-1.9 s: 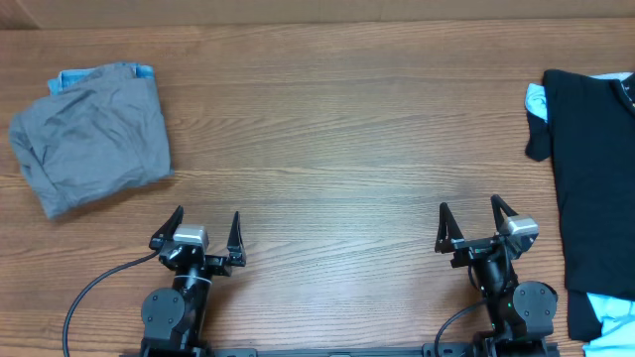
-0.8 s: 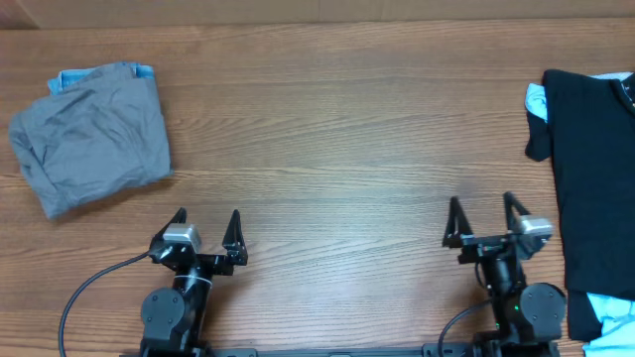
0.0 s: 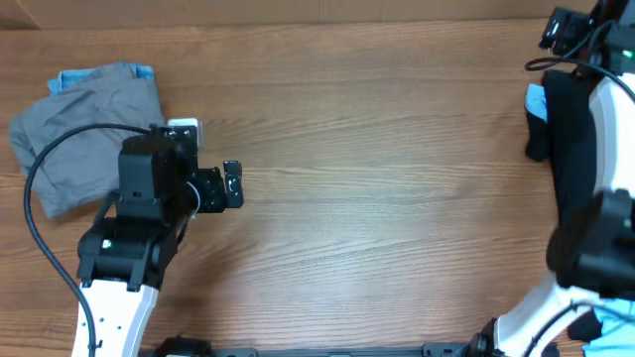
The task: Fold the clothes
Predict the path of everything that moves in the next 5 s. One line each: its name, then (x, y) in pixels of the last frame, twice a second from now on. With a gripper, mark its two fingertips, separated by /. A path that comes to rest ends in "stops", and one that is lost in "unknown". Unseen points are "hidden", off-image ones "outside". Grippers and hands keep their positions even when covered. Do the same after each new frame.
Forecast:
black shorts: (601, 183) (601, 183) (601, 183) (533, 185) (465, 187) (415, 188) (415, 188) (371, 171) (317, 150) (301, 140) (303, 140)
light blue printed T-shirt: (613, 208) (613, 208) (613, 208) (576, 197) (538, 186) (511, 178) (511, 178) (508, 178) (505, 178) (518, 174) (564, 160)
black garment: (585, 228) (585, 228) (585, 228) (565, 224) (545, 221) (531, 218) (531, 218) (528, 217) (525, 217) (528, 214) (562, 206)
robot's left gripper: (183, 170)/(238, 167) (191, 183)/(244, 180) (194, 188)/(247, 185) (194, 187)/(247, 184) (194, 185)/(247, 181) (197, 141)/(249, 139) (274, 104)/(308, 100) (203, 24)/(204, 23) (212, 74)/(237, 66) (211, 101)/(250, 86) (212, 107)/(251, 91)
robot's right gripper: (552, 29)/(607, 40) (530, 72)/(573, 82) (548, 80)/(567, 84) (517, 37)/(517, 37) (296, 171)/(296, 171) (312, 117)/(358, 87) (460, 68)/(518, 75) (522, 68)/(555, 77) (453, 164)/(453, 164) (491, 156)/(492, 157) (585, 130)/(585, 130)

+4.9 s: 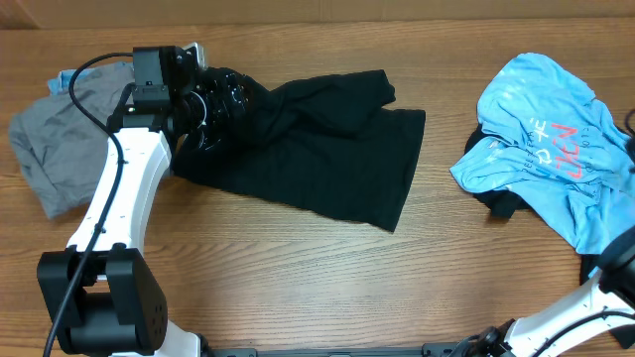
black shorts: (303, 140) (303, 140) (302, 139) (301, 138) (301, 138) (301, 138) (301, 138) (301, 138) (301, 138) (302, 136) (308, 122)
light blue printed T-shirt: (564, 159) (566, 164) (589, 182) (612, 200) (617, 207) (617, 208) (615, 206) (612, 203) stops
black garment: (561, 203) (566, 216) (580, 219) (594, 222) stops
folded grey garment: (92, 138) (92, 138) (92, 138) (92, 138) (92, 138) (79, 142) (68, 146) stops
robot's left gripper: (212, 107)/(251, 91) (212, 107)/(251, 92) (212, 108)/(251, 92) (175, 48)/(220, 32) (179, 182)/(228, 168) (158, 172)/(197, 152) (164, 166)/(204, 148) (173, 165)/(216, 154) (180, 180)/(222, 170) (185, 198)/(211, 187) (194, 181)/(195, 181)
robot's right gripper: outside (491, 151)/(491, 151) outside (496, 83)/(527, 92) (447, 138)/(481, 144) (447, 136)/(480, 143) (450, 139)/(487, 146) (385, 215)/(415, 220) (384, 220)/(385, 220) (402, 214)/(402, 214) (402, 215)/(402, 215)

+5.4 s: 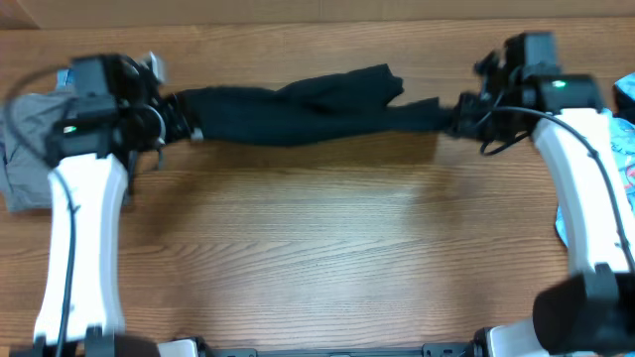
black shorts: (313, 109) (315, 80) (326, 71) (347, 122) (355, 162) (355, 169) (335, 160) (310, 149) (306, 154) (304, 157) (313, 161)
robot's left gripper: (197, 122)/(197, 122) (138, 27)/(138, 27) outside (252, 149)/(253, 149) (263, 223)/(275, 223) (269, 147)/(269, 147) (246, 147)/(246, 147) (251, 138)/(264, 135) (240, 239)/(254, 237) (237, 248)/(252, 246) (232, 250)/(247, 249)
robot's right gripper: (451, 130)/(451, 130) (539, 1)/(539, 1) outside (502, 152)/(502, 152) (482, 205)/(515, 213) (482, 182)/(508, 189) (472, 177)/(497, 186) (441, 152)/(465, 159) (434, 156)/(457, 162) (421, 179)/(441, 183) (451, 191)/(453, 191)

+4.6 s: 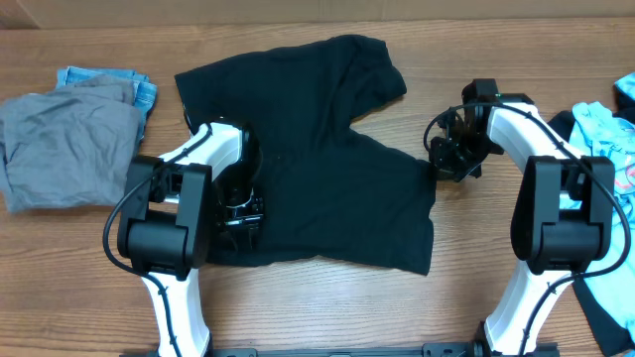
black shorts: (304, 157) (316, 162) (318, 165) (325, 168) (340, 171) (340, 172) (340, 172) (340, 172) (342, 173) (346, 176) (349, 178)
robot's left gripper: (237, 248)/(252, 246) (230, 249)/(243, 248) (242, 168)/(262, 165) (242, 147)/(275, 142) (241, 152)/(273, 147) (241, 152)/(273, 146) (240, 153)/(272, 148) (255, 96)/(284, 90) (269, 120)/(294, 114) (263, 133)/(286, 127) (260, 134)/(285, 126)
robot's right gripper: (429, 178)/(431, 179) (455, 187)/(466, 191) (431, 64)/(452, 67) (391, 106)/(392, 106) (444, 154)/(461, 162) (447, 102)/(472, 112) (462, 156)/(466, 157) (426, 108)/(431, 109) (417, 124)/(423, 125) (449, 137)/(473, 149) (451, 93)/(469, 98)

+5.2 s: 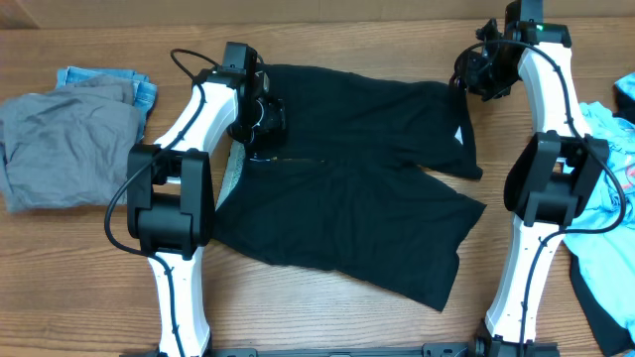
robot's left gripper: (260, 134)/(285, 127) (259, 134)/(285, 127) (259, 135)/(285, 127) (258, 135)/(284, 128) (257, 137)/(284, 129) (206, 110)/(255, 101) (198, 200)/(250, 189) (221, 259)/(255, 241) (203, 253)/(238, 229) (216, 236)/(216, 236) (217, 241)/(217, 240)
robot's right gripper: (450, 86)/(468, 91) (458, 88)/(458, 88) (468, 60)/(495, 68) (467, 131)/(490, 146) (483, 155)/(503, 163) (529, 95)/(559, 108) (474, 174)/(515, 202) (434, 234)/(466, 268) (433, 233)/(465, 267) (432, 248)/(465, 283) (414, 272)/(436, 312)

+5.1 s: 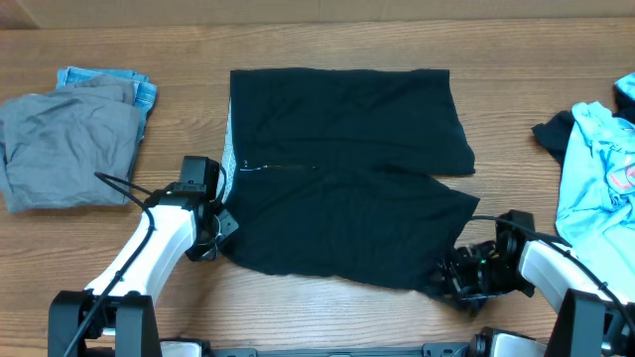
black shorts: (346, 178) (345, 155) (346, 124) (344, 113) (345, 109) (345, 109) (348, 146) (346, 150) (347, 148) (344, 147) (339, 147)
robot's left gripper: (217, 241)/(217, 240) (218, 210)/(219, 210) (208, 119)/(208, 119) (224, 69)/(224, 69) (213, 85)/(249, 65) (232, 128)/(270, 116) (227, 199)/(240, 196) (209, 134)/(245, 126) (244, 107)/(267, 102) (236, 125)/(264, 115) (232, 128)/(263, 117)
robot's right gripper: (420, 279)/(431, 300) (451, 233)/(452, 233) (463, 134)/(464, 134) (455, 91)/(455, 91) (421, 107)/(456, 119) (412, 117)/(437, 121) (421, 173)/(446, 179) (430, 113)/(460, 118) (439, 100)/(446, 102) (435, 100)/(455, 105) (399, 118)/(421, 117)

